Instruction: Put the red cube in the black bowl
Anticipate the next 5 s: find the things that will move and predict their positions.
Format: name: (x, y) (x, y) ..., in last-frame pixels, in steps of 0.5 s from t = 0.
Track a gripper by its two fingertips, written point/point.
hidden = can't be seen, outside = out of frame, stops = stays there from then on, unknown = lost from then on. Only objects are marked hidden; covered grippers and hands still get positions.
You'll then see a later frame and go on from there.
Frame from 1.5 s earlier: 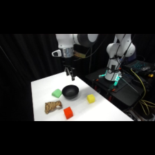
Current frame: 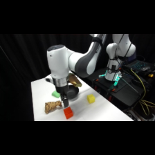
red cube: (68, 113) (68, 113) (68, 113) (68, 113) (67, 113) (66, 103) (65, 92) (67, 90) (69, 87) (70, 87) (70, 90)
robot gripper: (66, 107)/(62, 102) (72, 116)/(67, 108) (71, 116)/(68, 109) (71, 117)/(68, 110) (69, 116)/(67, 111) (68, 105)/(65, 102) (67, 93)/(64, 90) (68, 91)/(66, 87) (70, 88)/(68, 85) (70, 85)/(69, 82) (69, 81)/(67, 76)

